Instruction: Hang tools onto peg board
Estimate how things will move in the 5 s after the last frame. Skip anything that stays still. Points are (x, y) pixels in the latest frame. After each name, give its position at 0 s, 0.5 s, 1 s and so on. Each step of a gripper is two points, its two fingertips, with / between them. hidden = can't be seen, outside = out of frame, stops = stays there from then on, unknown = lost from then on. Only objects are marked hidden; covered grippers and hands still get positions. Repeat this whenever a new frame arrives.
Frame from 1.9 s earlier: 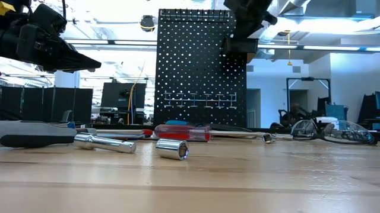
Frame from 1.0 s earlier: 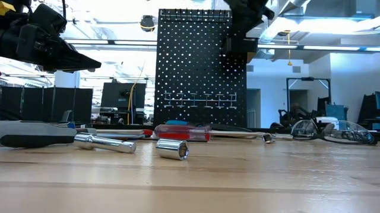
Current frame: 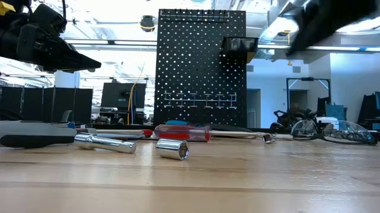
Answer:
long chrome socket: (267, 138) (267, 138) (270, 138) (277, 140) (219, 45) hidden (239, 23) hidden hidden hidden hidden
robot's right gripper: (298, 58)/(287, 61) (284, 125)/(272, 119) (288, 153)/(277, 149) (287, 148)/(285, 147) (210, 50)/(210, 51) outside (238, 20)/(239, 20) (237, 46)/(238, 46) (235, 49)/(239, 49) (230, 27)/(236, 29) (231, 4)/(233, 9)

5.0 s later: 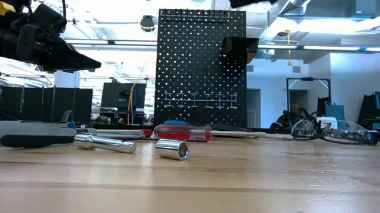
short chrome socket: (172, 149) (172, 149) (172, 149) (172, 149) (179, 70) (196, 21) (219, 27) (237, 31) hidden hidden hidden
robot's right gripper: (231, 4)/(233, 9) (229, 65)/(223, 74) (167, 152)/(168, 137) (176, 171)/(181, 159) (168, 98)/(170, 97) outside (231, 18)/(233, 20) (233, 33)/(236, 34) (231, 44)/(236, 46) (231, 11)/(237, 16) outside

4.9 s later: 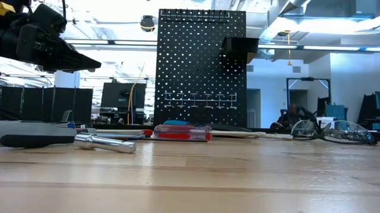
chrome socket extension bar: (104, 143) (104, 143) (104, 143) (117, 143) (148, 135) (279, 64) hidden hidden hidden (241, 31) (242, 41)
robot's right gripper: outside (144, 36)/(153, 46) (95, 134)/(113, 132) (126, 158)/(135, 156) (164, 151)/(166, 149) (313, 78)/(306, 80) outside outside (241, 22)/(243, 23) (237, 35)/(239, 36) (238, 44)/(240, 44)

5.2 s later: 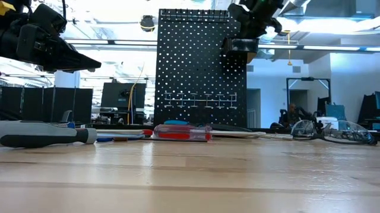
blue and black screwdriver: (196, 128) (196, 128) (196, 128) (196, 128) (196, 128) (196, 128) (196, 128) (196, 128) (196, 128) (191, 129) (185, 130)
robot's right gripper: (237, 44)/(240, 44) (237, 43)/(240, 44) (234, 40)/(242, 41) (239, 1)/(245, 4) (288, 44)/(286, 46) (280, 94)/(280, 97) (243, 125)/(242, 122) (236, 142)/(235, 139) (240, 121)/(240, 118) (246, 148)/(245, 142) (254, 137)/(253, 136)

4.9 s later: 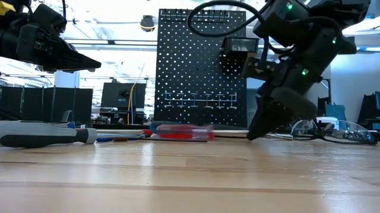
large red-handled screwdriver: (210, 133) (221, 134) (221, 134) (221, 134) (221, 134) (222, 134) (217, 128) (194, 104) hidden hidden (161, 2)
small red-handled screwdriver: (199, 134) (213, 134) (213, 134) (213, 134) (213, 134) (214, 134) (213, 134) (208, 133) stops
robot's right gripper: (250, 137)/(249, 136) (265, 143)/(261, 136) (252, 129)/(250, 124) (249, 140)/(247, 136) (242, 136)/(238, 131) (238, 137)/(235, 131) (248, 143)/(246, 141) (194, 88)/(194, 88) outside outside (163, 4)/(164, 5)

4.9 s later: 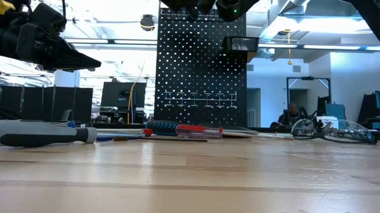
large red-handled screwdriver: (160, 1) (165, 4) (166, 6) (170, 12) (168, 13) (166, 12) (165, 10) (166, 10) (168, 10) (172, 6) (175, 6)
robot's right gripper: outside (166, 14)/(167, 15) (165, 19)/(167, 20) (164, 34)/(169, 36) (161, 38)/(168, 41) (143, 22)/(149, 20) (171, 12)/(180, 7) (181, 26)/(186, 24) (180, 26)/(180, 26) (176, 22)/(176, 22) (176, 26)/(177, 26)

